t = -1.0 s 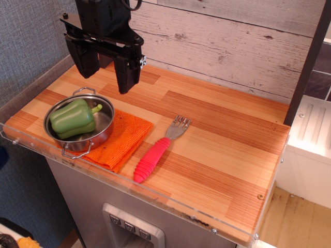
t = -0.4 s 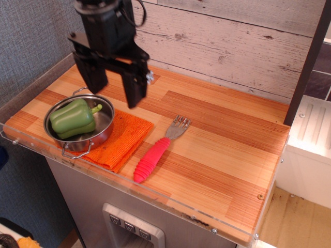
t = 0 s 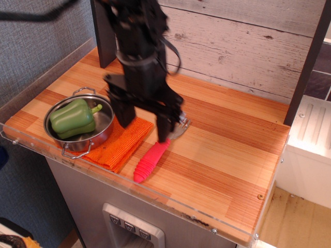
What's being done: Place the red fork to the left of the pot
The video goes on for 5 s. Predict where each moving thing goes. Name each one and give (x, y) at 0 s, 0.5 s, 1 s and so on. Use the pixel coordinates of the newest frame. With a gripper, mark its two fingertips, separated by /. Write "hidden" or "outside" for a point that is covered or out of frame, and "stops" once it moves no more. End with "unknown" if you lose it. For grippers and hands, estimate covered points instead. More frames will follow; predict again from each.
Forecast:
red-handled fork: (161, 149) (161, 149) (161, 149) (159, 149) (157, 148) (151, 125) (121, 86) (67, 62) (44, 85) (51, 96) (51, 96)
black robot gripper: (126, 126)/(163, 142) (130, 146)/(168, 161) (127, 156)/(163, 170) (130, 158)/(162, 171) (134, 162)/(157, 171) (129, 136)/(149, 144) (98, 96)/(115, 103) (43, 73)/(59, 79) (27, 91)/(44, 97) (28, 94)/(48, 101) (30, 77)/(56, 87)

